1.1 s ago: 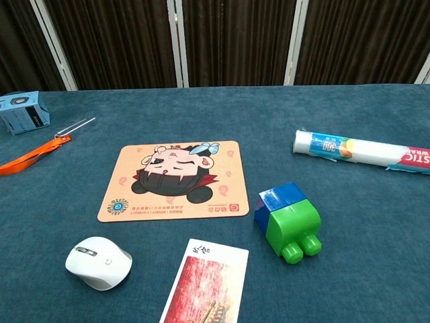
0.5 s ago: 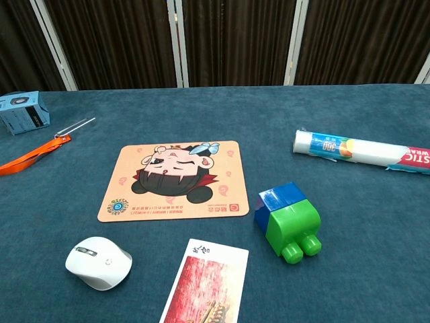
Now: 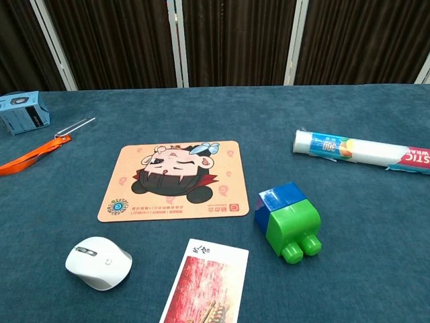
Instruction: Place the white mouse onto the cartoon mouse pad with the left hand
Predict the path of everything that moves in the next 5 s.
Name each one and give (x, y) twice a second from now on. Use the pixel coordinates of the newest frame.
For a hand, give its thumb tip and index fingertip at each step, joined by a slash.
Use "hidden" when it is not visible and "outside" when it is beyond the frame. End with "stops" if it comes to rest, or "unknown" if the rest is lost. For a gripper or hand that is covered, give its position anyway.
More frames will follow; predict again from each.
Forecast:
white computer mouse: (99, 263) (99, 263) (99, 263) (99, 263) (99, 263) (99, 263) (103, 258) (117, 225) (139, 172) (161, 154) (175, 170)
left robot hand: outside outside outside (15, 245)/(72, 191) (47, 272)/(100, 222) (70, 282)/(116, 236) (86, 280)/(125, 241) (100, 243)/(137, 215) (122, 183)/(159, 167) (145, 159)/(180, 150) (158, 169)/(193, 164)

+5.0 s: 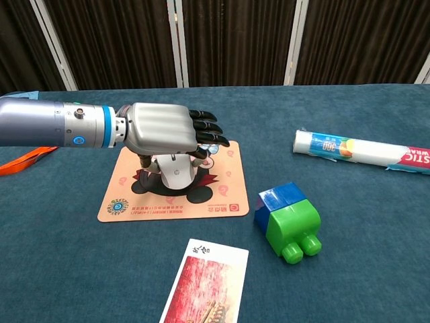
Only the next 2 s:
white computer mouse: (175, 170) (178, 177) (182, 178) stops
left robot hand: (158, 169)/(193, 164) (159, 175)/(199, 171) (161, 177)/(210, 168) (157, 171)/(224, 156) (127, 161)/(197, 117)

